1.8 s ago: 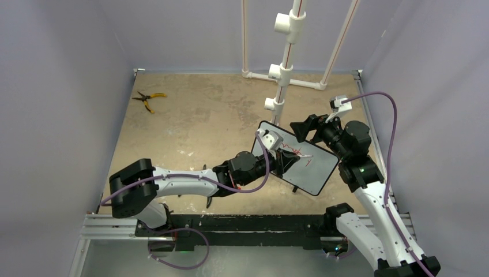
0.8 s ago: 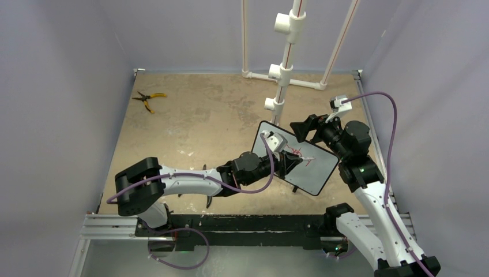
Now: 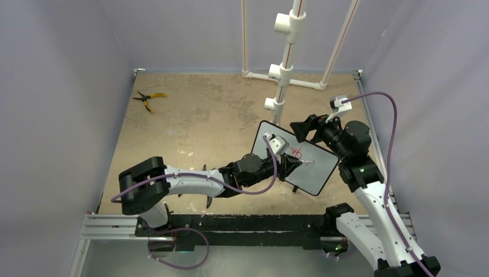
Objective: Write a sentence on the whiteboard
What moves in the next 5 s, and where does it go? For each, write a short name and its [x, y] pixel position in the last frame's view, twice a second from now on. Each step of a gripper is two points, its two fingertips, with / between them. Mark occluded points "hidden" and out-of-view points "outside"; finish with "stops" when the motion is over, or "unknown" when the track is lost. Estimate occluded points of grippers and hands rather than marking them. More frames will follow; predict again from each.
white marker with red tip: [303, 162] [301, 165] [301, 165] [306, 163] [306, 166] [306, 169] [308, 170] [288, 160] [257, 152] [252, 154] [252, 148]
robot's left gripper: [300, 159]/[301, 161] [296, 166]/[297, 167] [298, 163]/[300, 164] [303, 162]/[305, 163] [303, 163]/[304, 165] [303, 167]/[304, 168] [305, 168]/[307, 169] [286, 157]/[287, 159] [254, 149]/[256, 151] [250, 150]/[252, 152] [250, 145]/[252, 146]

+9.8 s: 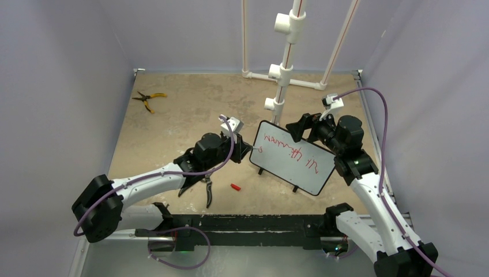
white marker with red tip: [253, 148] [253, 148] [254, 149] [254, 150] [254, 150] [254, 152] [255, 153] [256, 153] [251, 152] [249, 158] [252, 159]
robot's left gripper: [250, 145]/[252, 146] [250, 143]/[251, 144] [252, 147]/[253, 148] [251, 148]/[253, 149] [250, 147]/[252, 148] [251, 149]/[253, 150] [252, 150]/[254, 151] [254, 150]/[256, 151] [247, 150]/[248, 151] [244, 155]/[245, 156] [249, 156]/[251, 157]

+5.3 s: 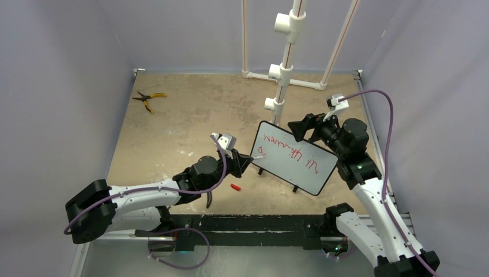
white marker with red tip: [254, 158] [260, 156] [262, 155] [261, 154] [259, 156] [261, 154] [262, 155] [259, 159] [256, 160] [256, 159] [264, 159]
robot's left gripper: [251, 156]/[253, 157] [258, 154]/[260, 155] [260, 152]/[261, 153] [257, 152]/[259, 152] [256, 154]/[258, 154] [258, 153]/[260, 154] [259, 152]/[261, 153] [256, 157]/[257, 158] [253, 159]/[254, 159] [251, 156]/[253, 157] [262, 157]/[263, 158]

